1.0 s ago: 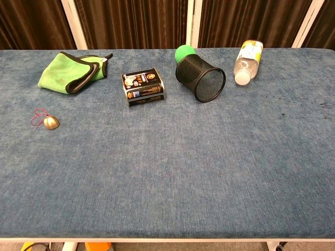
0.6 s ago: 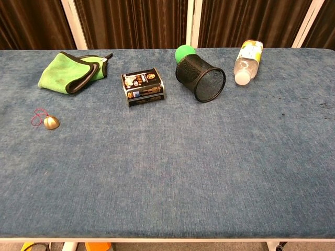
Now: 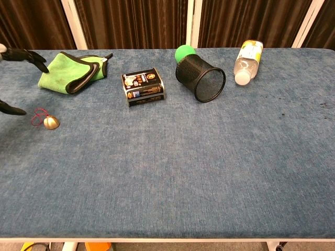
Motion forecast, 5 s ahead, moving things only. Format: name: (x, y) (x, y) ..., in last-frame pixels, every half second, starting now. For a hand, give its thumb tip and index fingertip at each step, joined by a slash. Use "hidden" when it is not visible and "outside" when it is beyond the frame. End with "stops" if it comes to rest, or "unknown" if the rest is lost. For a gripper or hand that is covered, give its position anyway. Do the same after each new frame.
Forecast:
small brass bell with red string: (50, 122) (50, 122) (50, 122) (50, 122) (50, 121) (50, 121) (50, 121) (50, 120) (51, 105) (43, 71) (35, 78)
left robot hand: (26, 113)/(48, 72) (39, 122)/(53, 95) (49, 124)/(60, 102) (51, 119)/(56, 108) (49, 118)/(53, 110) (49, 117)/(50, 111) (49, 116)/(48, 112) (49, 115)/(47, 111) (49, 101)/(47, 98) (40, 65)/(37, 62) (34, 73)/(31, 69)

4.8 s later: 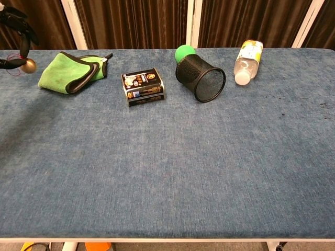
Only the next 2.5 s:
small brass bell with red string: (27, 65) (48, 96) (49, 120) (49, 129) stops
left robot hand: (26, 62)/(23, 58) (46, 89)/(42, 86) (47, 116)/(44, 112) (48, 125)/(45, 121) (44, 115)/(65, 83) outside

